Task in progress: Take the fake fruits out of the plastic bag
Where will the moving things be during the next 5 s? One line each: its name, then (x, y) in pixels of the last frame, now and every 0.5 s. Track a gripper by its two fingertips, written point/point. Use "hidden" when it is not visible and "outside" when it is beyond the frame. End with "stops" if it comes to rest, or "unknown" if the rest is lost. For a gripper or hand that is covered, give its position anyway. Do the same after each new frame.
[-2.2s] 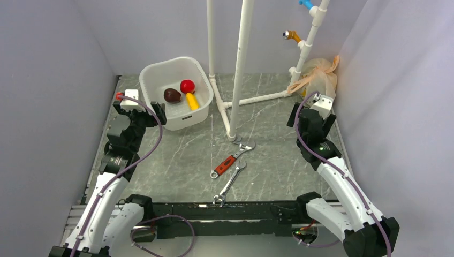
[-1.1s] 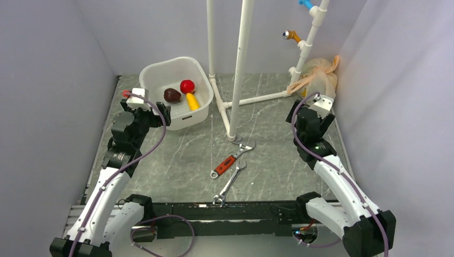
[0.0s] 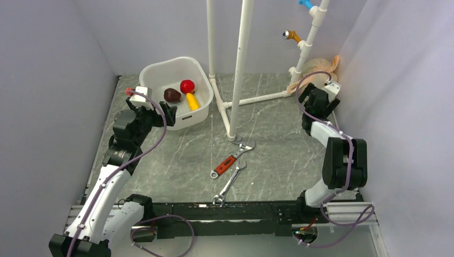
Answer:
translucent orange plastic bag: (318, 80) (318, 80) (319, 82) (317, 89) (310, 112) (295, 132) (279, 148) (267, 163) (230, 169) (173, 170) (168, 171)
robot's left gripper: (155, 104)/(176, 107) (160, 104)/(180, 108) (161, 104)/(181, 108) (162, 104)/(182, 107) (164, 104)/(183, 108) (165, 106)/(184, 111) (171, 108)/(190, 115) (184, 111)/(200, 123) (160, 104)/(182, 111) (118, 117)/(144, 112) (135, 137)/(158, 138)
robot's right gripper: (308, 95)/(325, 106) (307, 85)/(322, 93) (312, 90)/(320, 93) (311, 103)/(311, 103) (299, 125)/(299, 125) (282, 145)/(282, 146) (263, 162)/(263, 162) (242, 180)/(242, 180) (208, 153)/(208, 153) (171, 154)/(173, 152) (169, 160)/(180, 149)

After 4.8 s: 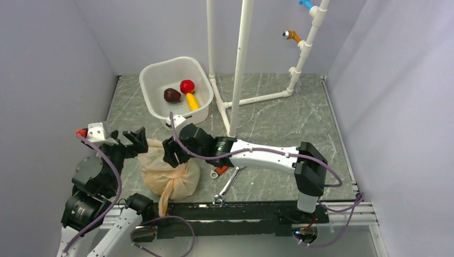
robot's left gripper: (119, 130)/(144, 127) (153, 146)/(173, 148) (156, 146)/(171, 148) (167, 148)/(167, 148) (167, 146)/(167, 146) (153, 144)/(153, 144) (149, 144)/(149, 144) (150, 144)/(150, 144) (151, 144)/(151, 144) (142, 144)/(142, 144) (145, 139)/(162, 141)
robot's right gripper: (164, 159)/(174, 151) (179, 168)/(188, 156) (175, 170)/(186, 160) (167, 169)/(178, 160) (173, 164)/(175, 162) (191, 165)/(191, 165) (199, 169)/(206, 164) (174, 164)/(184, 153) (180, 160)/(183, 157) (199, 158)/(199, 158) (190, 164)/(190, 164)

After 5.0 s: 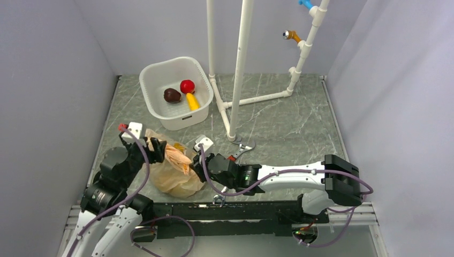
translucent orange plastic bag: (175, 167) (175, 171) (176, 174) (177, 170) (178, 167) (179, 167) (178, 166) (177, 168) (177, 169) (173, 164) (169, 153)
round yellow-orange fruit: hidden hidden hidden hidden hidden hidden hidden hidden hidden (177, 185) (175, 170)
robot's left gripper: (148, 137)/(166, 141) (166, 140)/(181, 147) (169, 146)/(182, 151) (160, 139)/(160, 139) (156, 138)/(156, 138) (154, 138)/(154, 138) (131, 140)/(131, 140) (131, 142)/(153, 145) (170, 137)/(186, 151) (142, 122)/(142, 122) (117, 101)/(117, 101)
robot's right gripper: (190, 165)/(190, 165) (190, 166)/(190, 166) (191, 166)/(191, 166) (197, 166)/(197, 165) (192, 171)/(203, 161) (189, 152)/(191, 151) (216, 165)/(216, 165) (200, 160)/(200, 160) (202, 165)/(202, 165) (203, 149)/(203, 149) (205, 103)/(205, 103)

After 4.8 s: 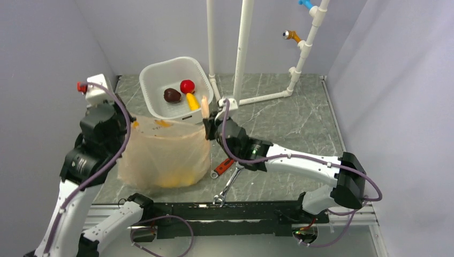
translucent orange plastic bag: (165, 153) (173, 153) (177, 157) (177, 158) (176, 158) (178, 159) (182, 160) (183, 162) stops
round yellow-orange fruit: (172, 180) (179, 159) (181, 162) (181, 165) (182, 166) (183, 167) stops
dull dark green fruit: hidden (163, 154) (165, 161) (166, 164) (166, 164) (168, 165) (171, 166) (171, 166) (172, 165) stops
robot's left gripper: (121, 102)/(121, 102) (121, 130)/(121, 130) (134, 151)/(134, 151) (139, 154)/(139, 154) (140, 154)/(140, 154) (141, 155)/(141, 155) (143, 156)/(143, 156) (135, 158)/(149, 155) (134, 135)/(156, 137) (179, 139)/(195, 150) (179, 146)/(192, 157)
robot's right gripper: (204, 119)/(205, 119) (206, 123)/(207, 123) (215, 158)/(227, 150) (210, 138)/(227, 123) (180, 154)/(186, 145) (222, 170)/(229, 163) (209, 179)/(220, 165) (185, 181)/(193, 168) (186, 190)/(192, 181) (196, 190)/(199, 185) (197, 188)/(200, 183)

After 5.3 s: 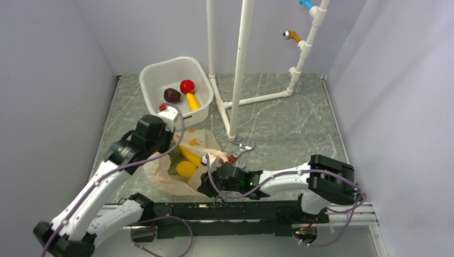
translucent orange plastic bag: (183, 163) (166, 159) (167, 162) (169, 163) (172, 162) (173, 160) (174, 156) (177, 158) stops
yellow banana bunch: (189, 155) (168, 156) (171, 154) (170, 155) (171, 154) (173, 152) stops
round yellow-orange fruit: (186, 169) (176, 168) (178, 168) (178, 169) (179, 169) (182, 164) stops
dull dark green fruit: (173, 160) (157, 162) (154, 164) (156, 166) (157, 167) hidden hidden (158, 163) (158, 163) (158, 163) hidden
robot's left gripper: (170, 140)/(170, 140) (133, 134)/(133, 134) (133, 135)/(152, 134) (129, 151)/(153, 150) (144, 154)/(144, 154) (141, 146)/(141, 146) (134, 144)/(134, 144) (145, 160)/(145, 160) (148, 162)/(148, 162) stops
robot's right gripper: (197, 190)/(200, 185) (195, 173)/(199, 170) (187, 176)/(195, 166) (172, 180)/(181, 164) (171, 192)/(172, 190) (200, 167)/(200, 167) (184, 186)/(189, 176) (185, 187)/(190, 172) (179, 159)/(182, 157) (186, 151)/(192, 149) (188, 151)/(197, 148)

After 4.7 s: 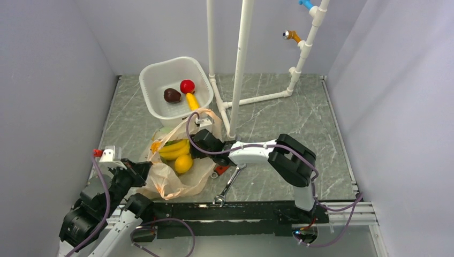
yellow banana bunch: (175, 149) (174, 150) (174, 150) (174, 150) (174, 151) (169, 145) (157, 176) (159, 181) (166, 149) (173, 100) (172, 76)
round yellow-orange fruit: (184, 164) (184, 164) (184, 163) (184, 164) (190, 174) (188, 171) (181, 162) (183, 164) (186, 168) stops
small bright green fruit: (169, 143) (168, 143) (168, 143) (168, 144) (166, 146) (174, 150) (169, 151) stops
robot's left gripper: (151, 162)/(151, 162) (152, 162)/(152, 162) (152, 162)/(152, 162) (153, 162)/(153, 162) (153, 156)/(153, 156) (154, 151)/(154, 151) (151, 150)/(151, 150) (155, 149)/(155, 149) (155, 149)/(155, 149) (149, 148)/(149, 148) (150, 148)/(150, 148)
robot's right gripper: (190, 151)/(200, 148) (183, 149)/(191, 146) (183, 142)/(191, 139) (185, 142)/(187, 141) (183, 146)/(184, 145) (180, 125)/(181, 124) (171, 158)/(172, 157) (174, 160)/(174, 159) (179, 139)/(179, 138) (193, 96)/(194, 95) (187, 49)/(188, 48)

